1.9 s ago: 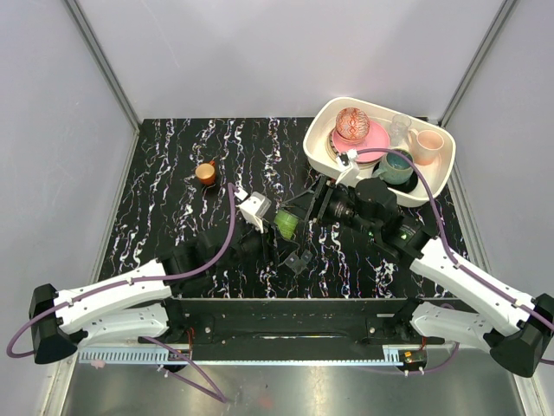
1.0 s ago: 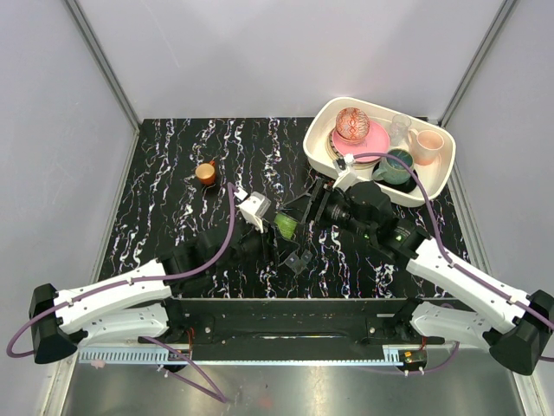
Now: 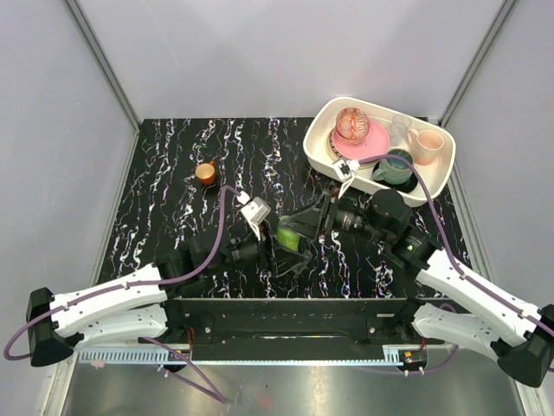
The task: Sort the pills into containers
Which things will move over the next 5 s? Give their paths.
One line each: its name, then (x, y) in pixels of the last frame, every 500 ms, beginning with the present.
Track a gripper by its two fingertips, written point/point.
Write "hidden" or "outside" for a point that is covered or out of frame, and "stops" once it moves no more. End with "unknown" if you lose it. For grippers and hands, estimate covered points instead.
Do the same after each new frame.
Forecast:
green pill bottle: (287, 237) (287, 244) (282, 240) (278, 236) (282, 227) (284, 226) (285, 228) (288, 238) (290, 253) (287, 258) (286, 245)
green bottle cap: (290, 223) (289, 229) (286, 226) (283, 222) (286, 214) (289, 214) (291, 215) (292, 223) (293, 239) (295, 244) (293, 230)
robot's left gripper: (297, 246)/(305, 255) (300, 262)/(303, 276) (296, 264)/(299, 278) (288, 246)/(296, 256) (285, 238)/(296, 247) (287, 236)/(299, 244) (288, 236)/(299, 244) (295, 244)/(304, 254) (304, 262)/(307, 276) (299, 265)/(302, 280) (296, 253)/(302, 266)
robot's right gripper: (281, 223)/(287, 217) (285, 245)/(284, 232) (287, 249)/(286, 236) (287, 227)/(296, 216) (288, 205)/(304, 206) (281, 207)/(298, 209) (282, 211)/(291, 211) (285, 223)/(292, 218) (289, 246)/(289, 232) (292, 252)/(291, 237) (291, 226)/(298, 214)

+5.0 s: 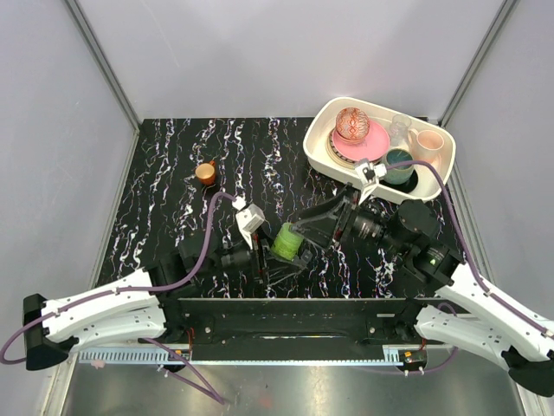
green pill bottle: (286, 244) (289, 236) (291, 233) (292, 235) (293, 242) (292, 255) (290, 256) (289, 243) stops
green bottle cap: (293, 230) (295, 222) (297, 220) (298, 221) (299, 229) (298, 241) (297, 242) (294, 229) stops
robot's left gripper: (296, 253)/(302, 265) (292, 246)/(301, 256) (293, 247)/(303, 257) (293, 245)/(303, 255) (297, 249)/(306, 258) (304, 263)/(307, 277) (302, 264)/(305, 279) (296, 251)/(303, 263) (296, 248)/(305, 259) stops
robot's right gripper: (291, 225)/(298, 213) (290, 207)/(309, 210) (287, 209)/(305, 213) (286, 218)/(297, 219) (287, 222)/(297, 221) (290, 245)/(292, 232) (291, 255)/(291, 233) (293, 204)/(308, 203) (293, 206)/(311, 211) (283, 218)/(300, 222) (284, 221)/(297, 221)

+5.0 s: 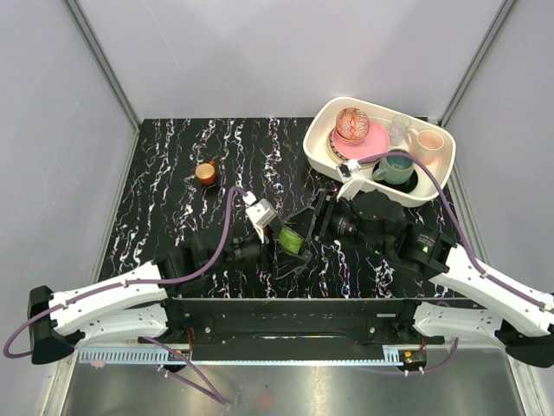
green pill bottle: (291, 240) (291, 250) (291, 252) (290, 254) (288, 248) (287, 241) (290, 242) (291, 242) (291, 243) (291, 249) (290, 264)
green bottle cap: (298, 227) (299, 237) (299, 239) (298, 241) (295, 234) (294, 227) (298, 228) (299, 229) (299, 230) (299, 236) (298, 249)
robot's left gripper: (298, 248)/(306, 259) (304, 262)/(307, 276) (302, 272)/(303, 288) (302, 272)/(303, 287) (297, 254)/(303, 267) (295, 250)/(302, 261) (297, 250)/(305, 261) (298, 250)/(306, 261) (298, 250)/(306, 261) (298, 253)/(305, 264) (305, 271)/(306, 285)
robot's right gripper: (284, 222)/(297, 221) (284, 244)/(290, 231) (288, 260)/(291, 244) (291, 266)/(293, 244) (289, 226)/(304, 219) (286, 216)/(306, 217) (285, 219)/(304, 218) (285, 221)/(302, 218) (285, 224)/(298, 221) (283, 228)/(294, 223) (288, 253)/(291, 238)

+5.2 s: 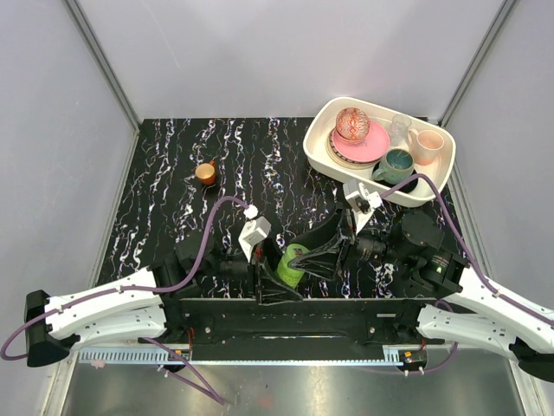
green pill bottle: (290, 269) (291, 270) (291, 262) (292, 252) (292, 244) (291, 242) (292, 247) (292, 259) (290, 270) (291, 257) (292, 249)
green bottle cap: (298, 253) (301, 256) (300, 248) (299, 237) (299, 230) (299, 228) (299, 232) (300, 243) (301, 255) (299, 242) (299, 234)
robot's left gripper: (306, 278)/(304, 294) (304, 283)/(301, 298) (304, 273)/(304, 288) (302, 262)/(306, 276) (299, 253)/(306, 265) (299, 251)/(307, 262) (300, 252)/(307, 263) (306, 268)/(307, 283) (306, 278)/(303, 294) (306, 270)/(305, 285) (297, 250)/(303, 262)
robot's right gripper: (289, 262)/(289, 245) (294, 271)/(292, 251) (286, 263)/(288, 239) (294, 220)/(309, 212) (291, 217)/(307, 217) (287, 222)/(303, 221) (288, 225)/(299, 222) (293, 250)/(298, 236) (295, 265)/(295, 247) (292, 257)/(295, 233) (299, 211)/(317, 210)

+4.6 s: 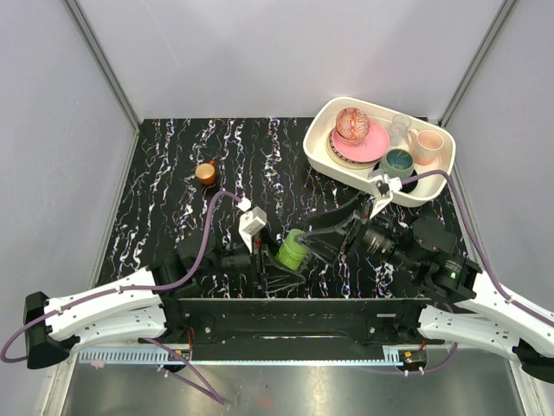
green pill bottle: (291, 252) (292, 247) (293, 242) (293, 238) (293, 239) (293, 240) (296, 249) (296, 261) stops
green bottle cap: (299, 237) (300, 233) (300, 229) (301, 225) (301, 225) (301, 226) (305, 233) (307, 244) (323, 245) (324, 234) (323, 229)
robot's left gripper: (303, 263)/(306, 276) (298, 248)/(305, 259) (299, 249)/(307, 260) (300, 249)/(307, 259) (299, 248)/(307, 258) (299, 247)/(307, 258) (306, 257)/(310, 270) (311, 272)/(310, 288) (310, 276)/(308, 292) (307, 276)/(307, 290) (305, 275)/(306, 289)
robot's right gripper: (295, 235)/(305, 218) (297, 212)/(317, 214) (292, 213)/(313, 215) (288, 216)/(304, 217) (289, 218)/(301, 218) (289, 221)/(300, 221) (297, 235)/(303, 228) (299, 254)/(299, 237) (311, 255)/(310, 234) (314, 221)/(323, 208) (313, 234)/(326, 224)

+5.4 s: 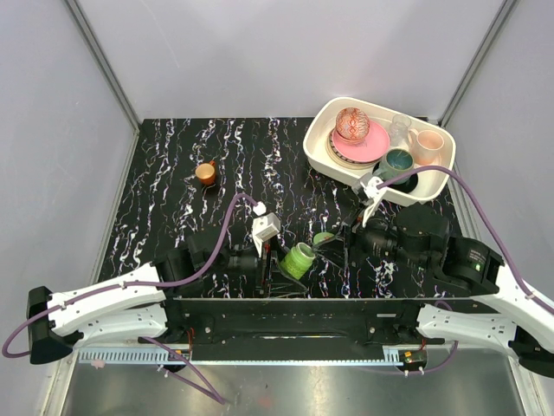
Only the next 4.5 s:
green pill bottle: (297, 261) (297, 263) (294, 262) (291, 258) (294, 257) (293, 261) (292, 267) (293, 271) hidden hidden
green bottle cap: (325, 240) (323, 245) (323, 245) (325, 246) (353, 229) (356, 229) (356, 230) stops
robot's left gripper: (305, 274)/(307, 287) (303, 275)/(306, 289) (301, 272)/(303, 286) (299, 270)/(302, 284) (293, 267)/(300, 278) (285, 272)/(295, 283) (285, 280)/(294, 290) (283, 288)/(293, 297) (280, 285)/(290, 295) (274, 282)/(284, 292)
robot's right gripper: (313, 246)/(324, 234) (312, 252)/(322, 240) (312, 252)/(323, 240) (314, 252)/(324, 240) (342, 231)/(356, 222) (342, 232)/(357, 223) (342, 235)/(356, 226) stops

